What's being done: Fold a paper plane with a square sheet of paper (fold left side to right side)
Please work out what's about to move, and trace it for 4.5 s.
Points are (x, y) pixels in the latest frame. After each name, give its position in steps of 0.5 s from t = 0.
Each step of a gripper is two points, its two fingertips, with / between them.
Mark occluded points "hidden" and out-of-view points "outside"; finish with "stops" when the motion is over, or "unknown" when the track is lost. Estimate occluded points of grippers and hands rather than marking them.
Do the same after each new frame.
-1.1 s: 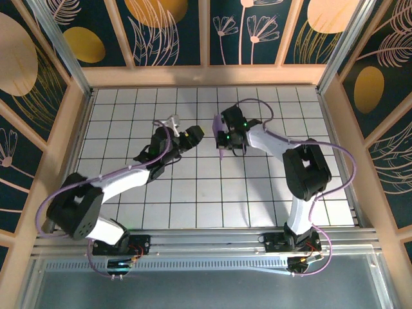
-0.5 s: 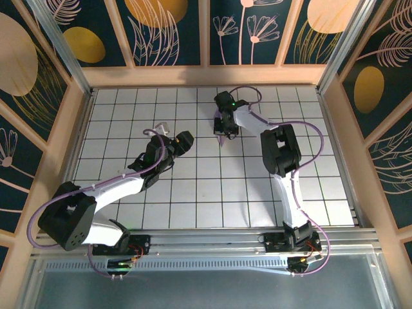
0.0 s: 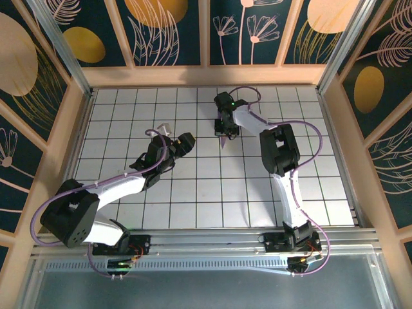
robot's left gripper: (180, 143)/(191, 136) (181, 143)/(192, 137) (181, 143)/(192, 136) (182, 143)/(193, 137) (182, 144)/(193, 137) (147, 140)/(166, 132) (98, 154)/(122, 144) (105, 150)/(129, 144) (107, 147)/(130, 142) (107, 141)/(130, 137)
robot's right gripper: (222, 136)/(223, 136) (219, 137)/(226, 137) (219, 136)/(226, 137) (219, 134)/(228, 134) (227, 129)/(241, 129) (273, 128)/(296, 133) (294, 137)/(316, 145) (290, 140)/(311, 146) (277, 142)/(298, 143) (278, 137)/(299, 140)

